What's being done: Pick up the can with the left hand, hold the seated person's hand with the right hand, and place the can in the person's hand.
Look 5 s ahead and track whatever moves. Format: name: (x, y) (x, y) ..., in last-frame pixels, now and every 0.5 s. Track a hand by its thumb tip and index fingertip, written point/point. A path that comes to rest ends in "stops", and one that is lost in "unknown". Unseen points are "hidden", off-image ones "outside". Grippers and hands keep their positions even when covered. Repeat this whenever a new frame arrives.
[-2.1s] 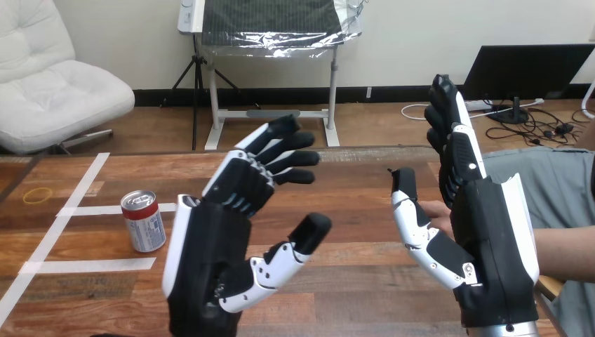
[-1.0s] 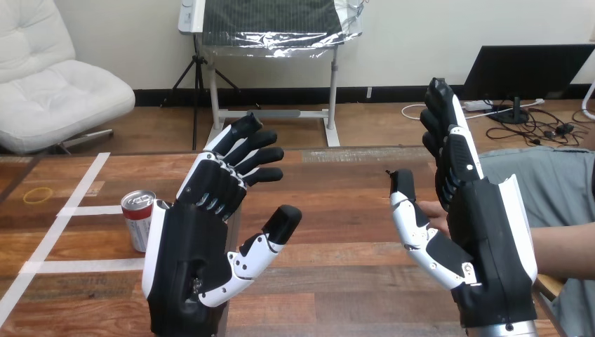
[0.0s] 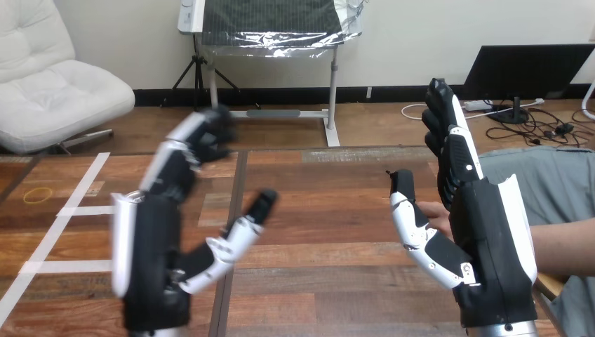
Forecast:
left robot hand: (270, 194)/(224, 111) (225, 168)/(154, 84) (196, 153)/(113, 67) (193, 155)/(107, 73) (197, 162)/(109, 84) (200, 170)/(112, 95) (203, 181)/(119, 104) (205, 184)/(126, 101) (204, 172)/(129, 88) (211, 180)/(142, 90) (211, 184)/(143, 95)

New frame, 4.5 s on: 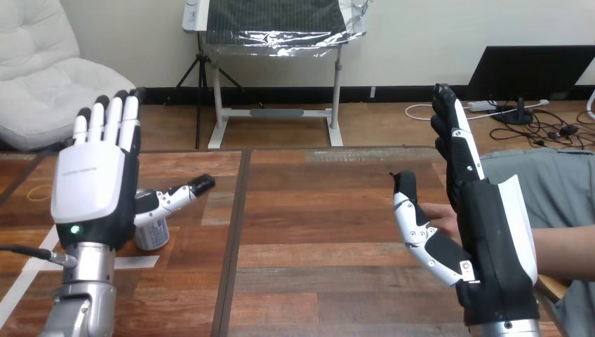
red and silver can: (146, 221) (146, 221) (146, 221) (146, 221) (146, 221) (146, 221) (146, 220) (149, 219) (154, 218) stops
left robot hand: (211, 180)/(142, 90) (211, 184)/(143, 95) (208, 185)/(139, 99) (195, 176)/(117, 101) (179, 176)/(98, 112) (172, 173)/(97, 125) (183, 174)/(128, 141) (191, 182)/(139, 150) (200, 189)/(144, 158) (205, 191)/(146, 157) (205, 192)/(145, 159)
right robot hand: (403, 174)/(442, 87) (405, 174)/(443, 87) (406, 174)/(443, 87) (406, 174)/(443, 88) (406, 174)/(442, 88) (404, 175)/(441, 88) (403, 175)/(439, 88) (403, 175)/(437, 89) (402, 176)/(433, 91) (401, 177)/(429, 92) (400, 178)/(426, 93)

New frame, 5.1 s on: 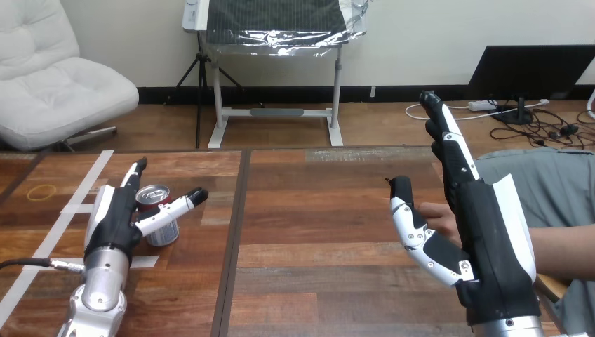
red and silver can: (158, 216) (158, 216) (160, 217) (165, 223) (170, 229) stops
left robot hand: (205, 193)/(144, 160) (199, 193)/(141, 160) (193, 196)/(144, 162) (186, 200)/(154, 171) (184, 203)/(158, 178) (184, 203)/(158, 178) (184, 203)/(157, 177) (186, 204)/(158, 175) (195, 210)/(162, 174) (208, 218)/(168, 178) (209, 213)/(169, 177)
right robot hand: (400, 178)/(426, 93) (399, 178)/(423, 94) (398, 179)/(421, 95) (398, 179)/(419, 96) (398, 179)/(416, 97) (398, 179)/(413, 99) (398, 179)/(409, 101) (400, 179)/(406, 106) (398, 180)/(402, 109) (397, 181)/(399, 112) (396, 181)/(397, 113)

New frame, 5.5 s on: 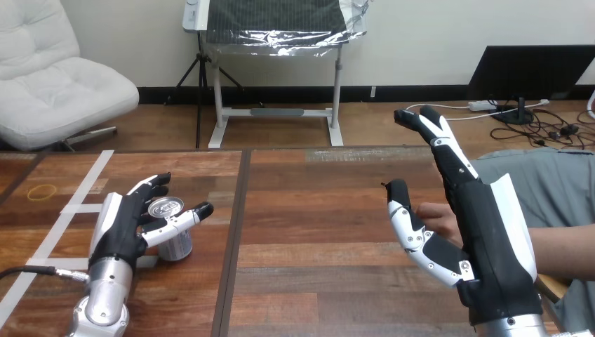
red and silver can: (170, 229) (170, 229) (173, 232) (176, 235) (177, 235) (177, 235) (177, 237) (182, 239) (189, 236) (199, 222) (213, 203)
left robot hand: (211, 208)/(170, 176) (202, 214)/(170, 181) (200, 219)/(175, 189) (204, 221)/(181, 193) (205, 222)/(183, 193) (206, 222)/(184, 193) (207, 224)/(184, 194) (211, 226)/(187, 196) (216, 224)/(192, 192) (226, 212)/(202, 178) (239, 196)/(215, 158)
right robot hand: (395, 182)/(395, 115) (394, 183)/(392, 118) (393, 184)/(388, 121) stops

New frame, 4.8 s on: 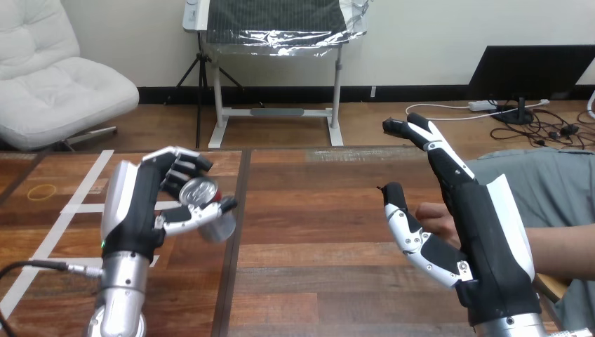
red and silver can: (208, 209) (219, 193) (230, 177) (243, 177) (252, 179) (261, 180) (271, 181) (279, 182) stops
left robot hand: (235, 201)/(211, 165) (246, 188)/(222, 148) (257, 174)/(232, 131) (269, 173)/(245, 131) (278, 174)/(255, 131) (288, 176)/(265, 130) (297, 177)/(275, 132) (307, 178)/(284, 132) stops
right robot hand: (391, 185)/(383, 126) (395, 183)/(394, 119) (399, 182)/(404, 113) (395, 220)/(412, 135) (422, 253)/(431, 160) (452, 272)/(453, 179) (482, 282)/(481, 195) (503, 293)/(501, 209) (512, 300)/(505, 216) (516, 296)/(508, 211) (523, 300)/(514, 219)

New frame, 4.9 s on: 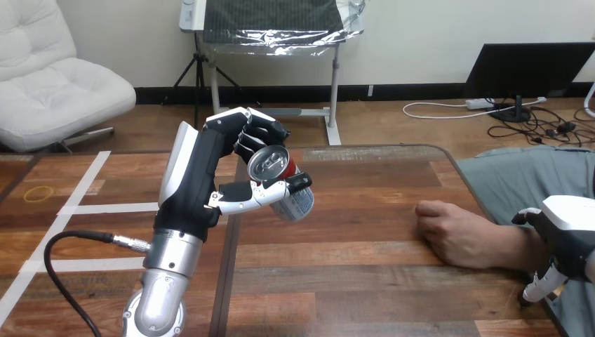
right robot hand: (522, 302)/(513, 220) (529, 297)/(518, 217) (531, 294)/(521, 220) (533, 291)/(524, 223) (534, 289)/(524, 227) (532, 288)/(523, 229) (530, 287)/(522, 229) (528, 286)/(522, 229) (526, 285)/(521, 228) (522, 285)/(520, 228) (519, 285)/(518, 228)
person's hand: (420, 203)/(417, 215) (423, 200)/(418, 212) (423, 199)/(416, 213) (422, 200)/(415, 214) (420, 201)/(414, 215) (419, 201)/(413, 215) (417, 201)/(413, 215) (416, 202)/(411, 216) (414, 203)/(410, 216) (413, 203)/(409, 216) (410, 207)/(397, 217)

